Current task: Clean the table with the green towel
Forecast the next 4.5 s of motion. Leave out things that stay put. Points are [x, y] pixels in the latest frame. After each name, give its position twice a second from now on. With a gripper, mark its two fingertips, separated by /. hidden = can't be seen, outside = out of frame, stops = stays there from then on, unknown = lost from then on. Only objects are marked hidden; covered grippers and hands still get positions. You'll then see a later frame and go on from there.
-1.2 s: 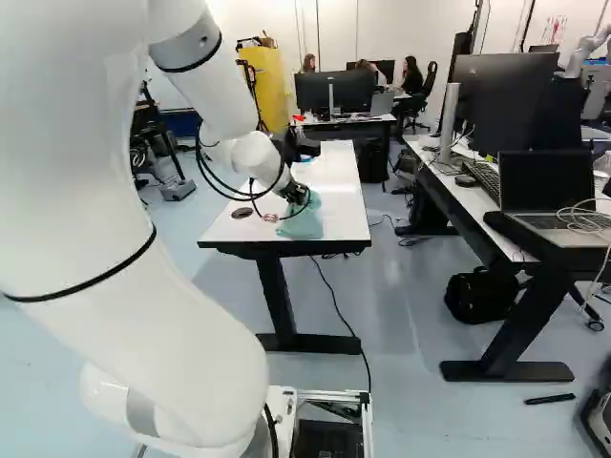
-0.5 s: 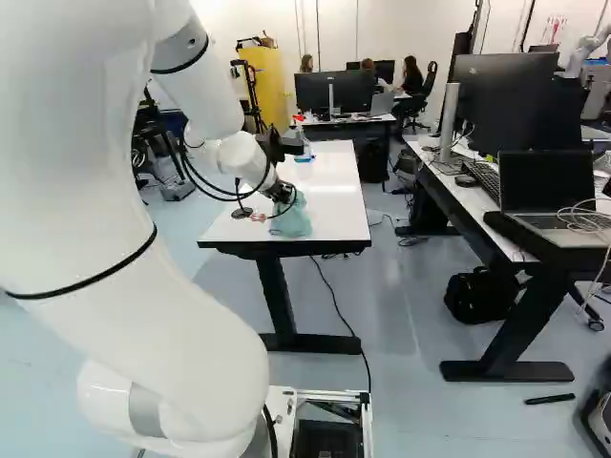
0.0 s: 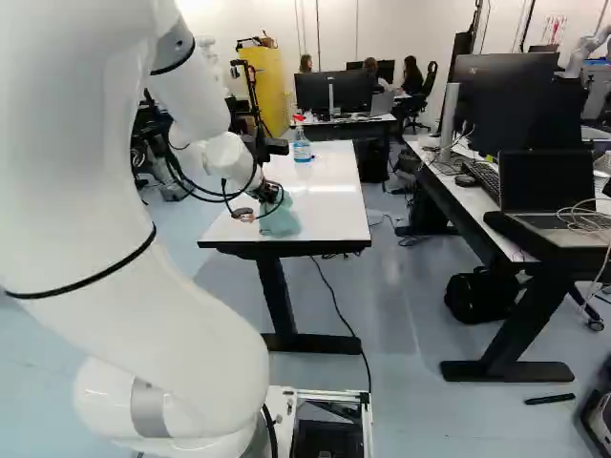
robot's right gripper: [274, 204]/[278, 204] [268, 205]/[272, 206] [257, 203]/[281, 206] [250, 199]/[286, 204] [250, 197]/[288, 203] [253, 199]/[291, 205] [255, 201]/[293, 206] [259, 204]/[298, 208] [262, 210]/[302, 212] [263, 215]/[304, 216]

